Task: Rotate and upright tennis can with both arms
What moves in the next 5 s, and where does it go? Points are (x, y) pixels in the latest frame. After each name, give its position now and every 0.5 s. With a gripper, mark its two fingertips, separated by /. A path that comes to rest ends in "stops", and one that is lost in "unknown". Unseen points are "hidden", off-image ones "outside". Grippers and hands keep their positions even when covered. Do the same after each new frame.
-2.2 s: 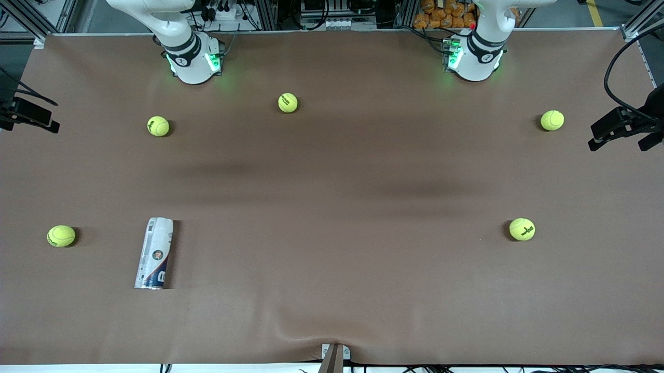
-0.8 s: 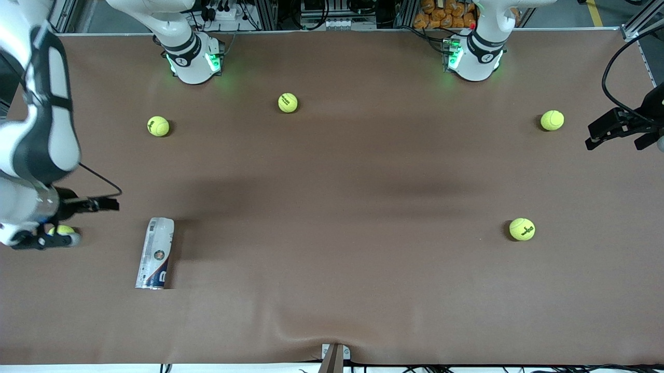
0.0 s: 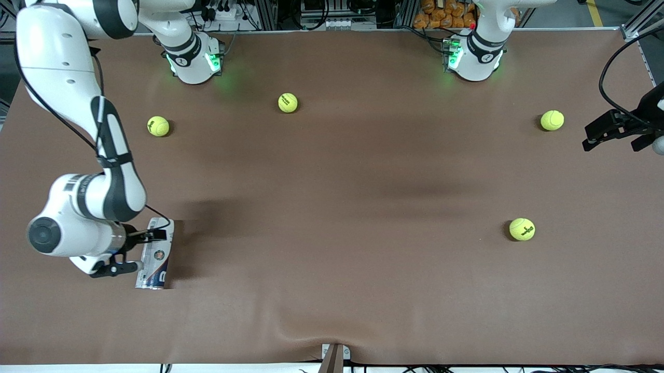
white and blue tennis ball can: (156, 254) (157, 256) (155, 256) (166, 257) (210, 253) (282, 229) (322, 206) (321, 207) (320, 209) (317, 215) (314, 226)
robot's left gripper: (587, 148)/(632, 147) (586, 148)/(631, 147) (586, 148)/(631, 147) (586, 148)/(631, 147) (585, 148)/(631, 147) (584, 148)/(629, 147) (581, 147)/(625, 148) (581, 147)/(625, 148) (572, 146)/(611, 148) (520, 158)/(545, 169) (484, 187)/(494, 200)
robot's right gripper: (136, 241)/(164, 236) (141, 253)/(168, 246) (140, 256)/(167, 248) (149, 254)/(170, 246) (203, 256)/(219, 237) (285, 235)/(290, 209) (331, 214)/(332, 189) (326, 218)/(328, 191) (294, 218)/(304, 188) (154, 247)/(184, 224) (60, 185)/(98, 176)

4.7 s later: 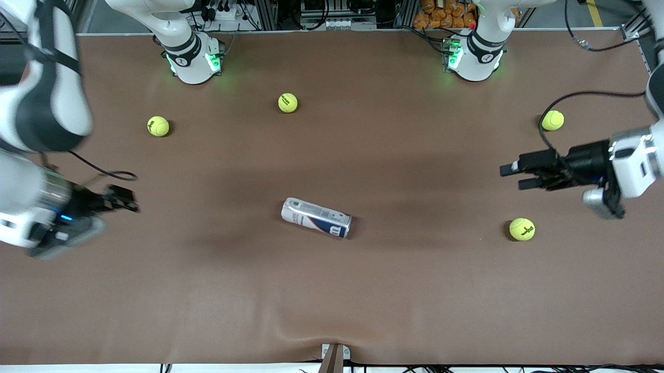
white and blue tennis ball can: (316, 218) (312, 232) (310, 237) (312, 231) stops
robot's left gripper: (501, 173)/(518, 185) (472, 196)/(479, 210) (448, 206)/(455, 221) (430, 216)/(438, 230) (405, 227)/(413, 240) (374, 230)/(385, 243) (360, 231)/(370, 243) (343, 231)/(356, 243) (337, 229)/(349, 240) (328, 225)/(339, 234) (326, 227)/(328, 229)
robot's right gripper: (101, 226)/(135, 208) (43, 160)/(82, 155) (36, 126)/(75, 130) (24, 121)/(64, 126) (18, 117)/(60, 122) (18, 123)/(61, 128) (14, 124)/(58, 128) (21, 118)/(63, 122) (27, 115)/(69, 118) stops

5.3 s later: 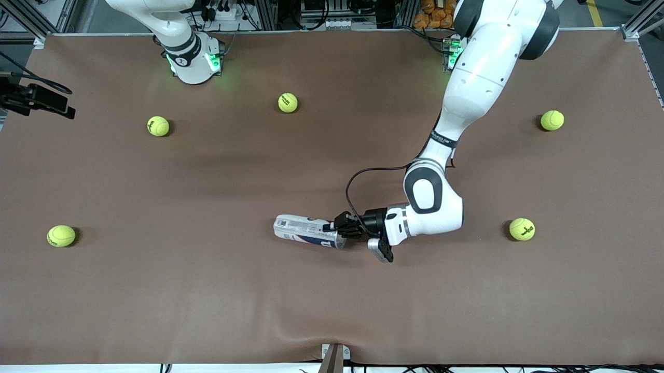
white and blue tennis ball can: (309, 231) (316, 216) (326, 198) (330, 186) (334, 175) (337, 165) (334, 170) stops
robot's left gripper: (323, 230)/(323, 230) (320, 220)/(321, 221) (321, 194)/(323, 194) (329, 164)/(331, 164) (328, 161)/(330, 160) (325, 165)/(326, 164) (322, 170)/(323, 170) stops

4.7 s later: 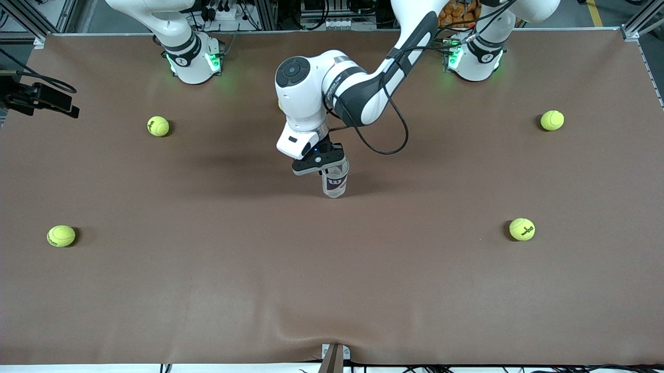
robot's left gripper: (320, 172)/(325, 170) (316, 171)/(325, 169) (302, 166)/(333, 159) (331, 178)/(368, 168) (392, 199)/(431, 189) (457, 217)/(499, 211) (524, 213)/(568, 211) (544, 173)/(590, 173) (547, 134)/(593, 134) (571, 149)/(618, 149) (575, 151)/(624, 151)

